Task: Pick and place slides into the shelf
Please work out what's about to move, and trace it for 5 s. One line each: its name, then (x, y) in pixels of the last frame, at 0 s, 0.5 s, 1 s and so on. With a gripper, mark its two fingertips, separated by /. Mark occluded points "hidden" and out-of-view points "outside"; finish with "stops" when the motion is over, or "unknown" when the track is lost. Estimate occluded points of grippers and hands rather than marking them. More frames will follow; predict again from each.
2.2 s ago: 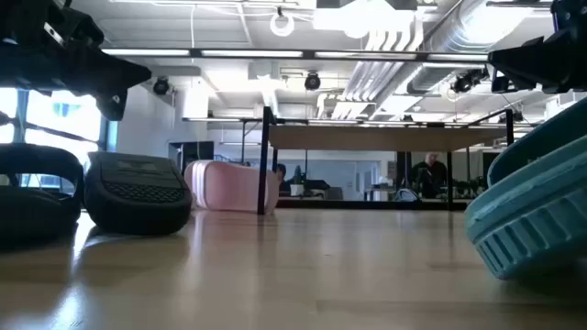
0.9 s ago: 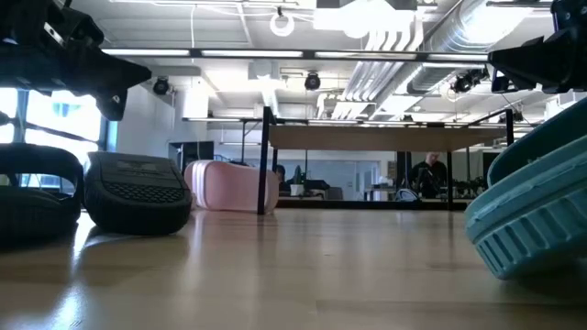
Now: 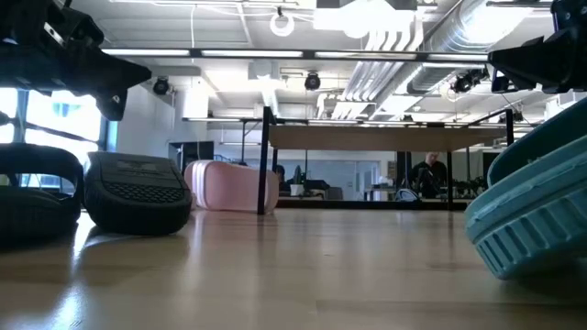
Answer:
robot's left gripper: (151, 74)/(151, 74) (151, 73)/(151, 73) (150, 71)/(150, 71) (146, 67)/(146, 67) (116, 5)/(116, 5) outside (251, 10)/(251, 10) (365, 67)/(365, 67) (469, 75)/(469, 91) (531, 95)/(543, 119) (538, 106)/(555, 127)
robot's right gripper: (489, 59)/(489, 59) (488, 58)/(488, 58) outside outside outside outside (441, 8)/(441, 8) (459, 28)/(459, 28) (458, 31)/(458, 31) stops

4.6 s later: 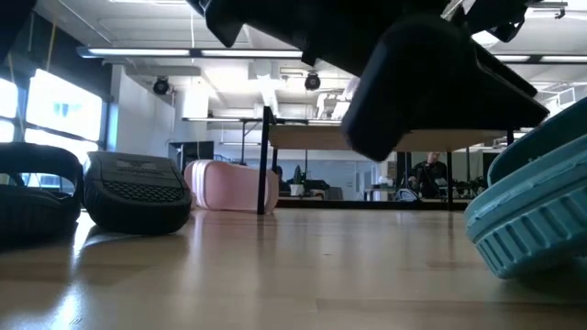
teal slide sandal: (555, 194) (555, 194) (555, 194) (545, 191) (525, 183) (478, 133) (367, 124) (302, 162) (301, 190) (304, 201) (300, 201)
robot's left gripper: (537, 99)/(551, 123) (537, 109)/(553, 131) (539, 127)/(555, 149) (531, 142)/(548, 164) (525, 152)/(528, 155) (500, 121)/(500, 121) (371, 85)/(371, 85) (304, 147)/(304, 147) (305, 169)/(305, 169) (294, 179)/(294, 179) (288, 182)/(290, 188)

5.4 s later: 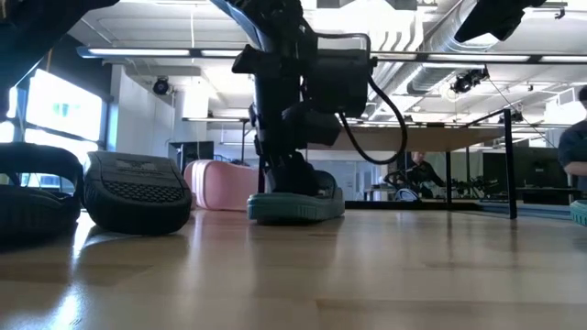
teal slide sandal: (583, 213) (583, 213) (583, 213) (583, 213) (583, 213) (583, 213) (583, 213) (583, 213) (582, 211) (576, 202) (570, 193)
robot's left gripper: (280, 175)/(283, 188) (282, 168)/(287, 187) (280, 92)/(285, 108) (270, 93)/(231, 80) (252, 78)/(222, 59) (285, 66)/(267, 51) (275, 26)/(268, 20) (232, 36)/(229, 33) (216, 53)/(213, 51) stops
robot's right gripper: (457, 38)/(457, 38) (459, 41)/(459, 41) (476, 31)/(476, 32) outside outside outside outside outside outside outside outside

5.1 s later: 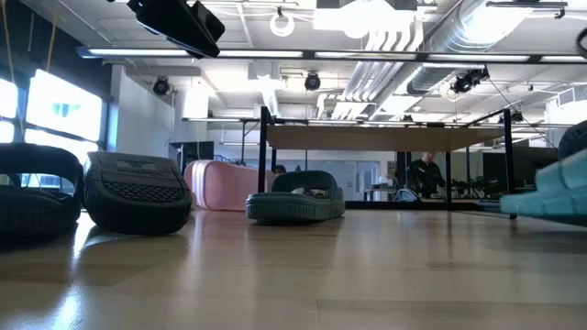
teal slide sandal: (569, 191) (517, 183) (465, 176) (422, 182) (385, 197) (381, 198) stops
robot's left gripper: (216, 54)/(212, 51) (211, 59)/(207, 56) (208, 62)/(204, 60) (208, 62)/(204, 60) (211, 66)/(208, 63) (211, 66)/(208, 63) (209, 67)/(206, 65) (195, 96)/(193, 95) (183, 122)/(179, 122) (191, 116)/(187, 115) (187, 114)/(183, 113)
robot's right gripper: outside (548, 133)/(548, 133) (443, 137)/(443, 137) (406, 176)/(406, 176) (379, 182)/(379, 182) (371, 184)/(376, 178) (371, 172)/(378, 161) (386, 142)/(392, 131) (441, 121)/(440, 115) (469, 130)/(469, 130) (430, 210)/(430, 210)

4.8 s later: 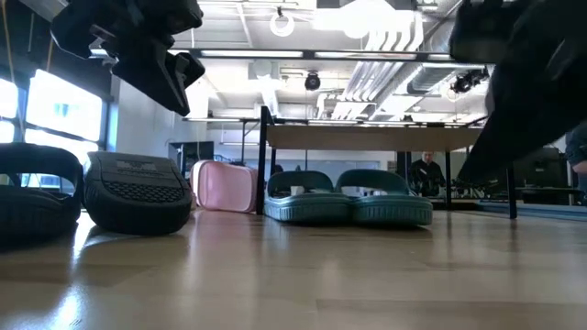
teal slide sandal: (382, 200) (373, 199) (363, 198) (356, 198) stops
robot's right gripper: (455, 185)/(455, 185) (412, 218)/(412, 218) (392, 214)/(392, 214) (386, 213)/(386, 213) (389, 152)/(389, 152) (342, 203)/(342, 203) (313, 211)/(313, 211) (307, 208)/(307, 208) (306, 205)/(306, 205) (297, 202)/(297, 202) (373, 181)/(373, 181)

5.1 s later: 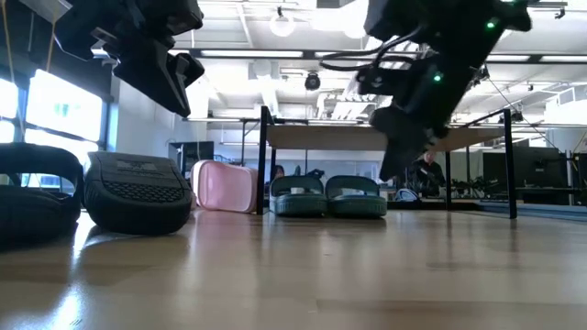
robot's left gripper: (188, 115)/(184, 114) (188, 115)/(184, 114) (190, 116)/(186, 115) (202, 118)/(201, 118) (192, 125)/(194, 126) (165, 150)/(167, 150) (146, 153)/(149, 154) (138, 162)/(140, 162) (136, 168)/(138, 169) (129, 165)/(132, 167) (126, 165)/(135, 173)
robot's right gripper: (383, 180)/(383, 180) (405, 194)/(405, 194) (386, 207)/(386, 207) (385, 203)/(385, 203) (380, 163)/(380, 163) (380, 157)/(380, 157) (383, 160)/(383, 160) (386, 164)/(386, 164) (389, 168)/(389, 168) stops

